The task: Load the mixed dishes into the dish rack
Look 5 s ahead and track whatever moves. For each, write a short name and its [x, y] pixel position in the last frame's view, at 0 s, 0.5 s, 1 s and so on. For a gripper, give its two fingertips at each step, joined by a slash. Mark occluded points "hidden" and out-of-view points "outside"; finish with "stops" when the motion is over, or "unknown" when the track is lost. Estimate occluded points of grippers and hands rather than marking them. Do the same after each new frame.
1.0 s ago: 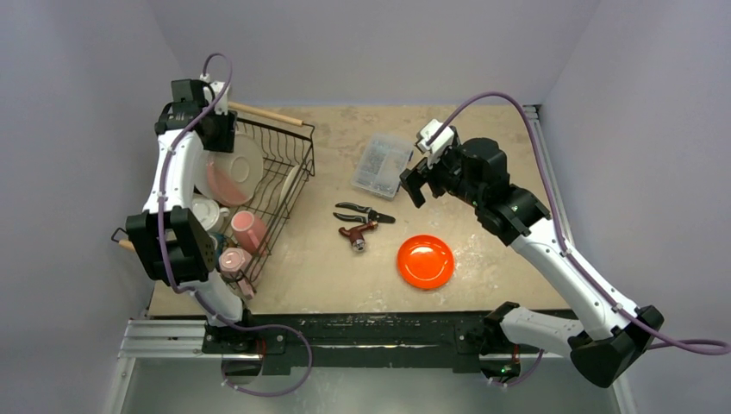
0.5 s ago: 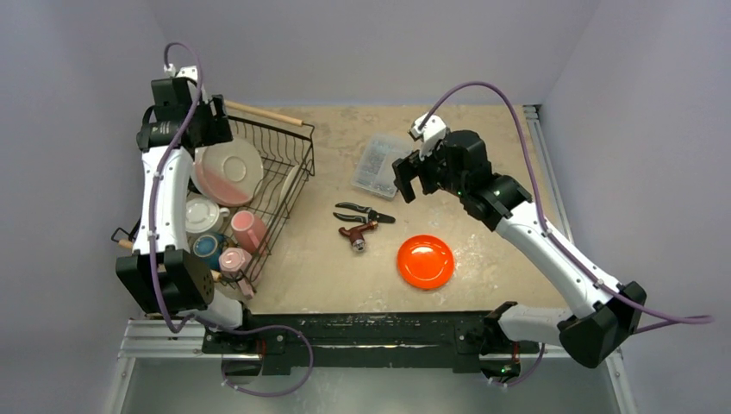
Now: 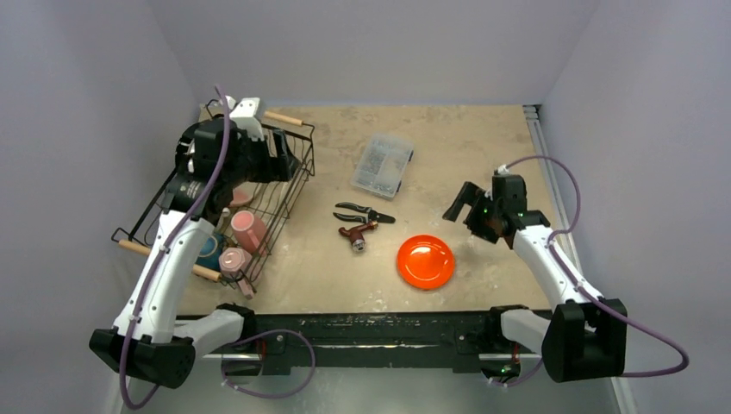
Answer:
orange plate: [425, 262] [424, 262] [423, 256] [417, 225] [398, 196] [385, 197] [380, 194] [336, 168] [259, 132] [251, 157] [260, 170]
left gripper: [298, 166]/[284, 180] [320, 179]/[302, 194] [341, 192]/[319, 208] [360, 201]/[340, 218] [389, 194]/[380, 209] [393, 200]/[385, 206] [383, 195]/[380, 203] [336, 171]/[332, 179] [261, 148]/[253, 151] [255, 165]/[246, 168] [266, 176]/[258, 178]
right gripper: [444, 217]/[469, 231] [444, 236]/[459, 244] [443, 247]/[450, 251] [441, 221]/[444, 224] [420, 191]/[424, 194] [408, 193]/[412, 196] [409, 180]/[418, 185] [411, 155]/[433, 166] [416, 149]/[439, 161] [412, 154]/[436, 164] [412, 155]/[435, 167]

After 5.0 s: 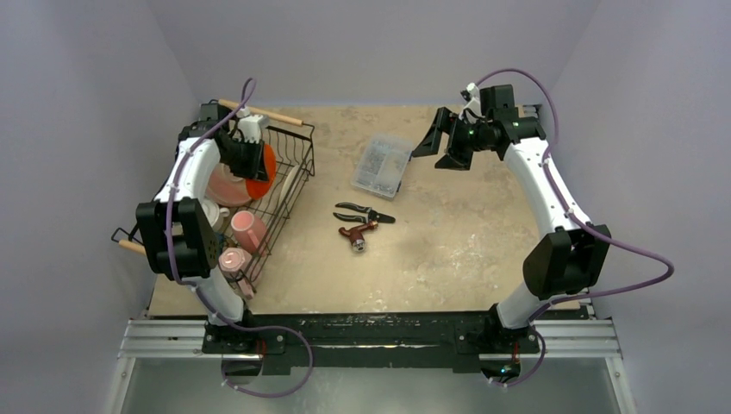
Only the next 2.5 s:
left gripper: [267, 177]/[259, 178] [267, 181]/[259, 181] [259, 179]/[250, 178] [244, 167]/[230, 168] [245, 153]/[218, 147] [247, 139]/[206, 123]
right gripper: [412, 156]/[435, 167] [412, 156]/[435, 167] [412, 155]/[435, 167] [414, 151]/[440, 163] [461, 157]/[488, 171] [519, 168]/[546, 183]

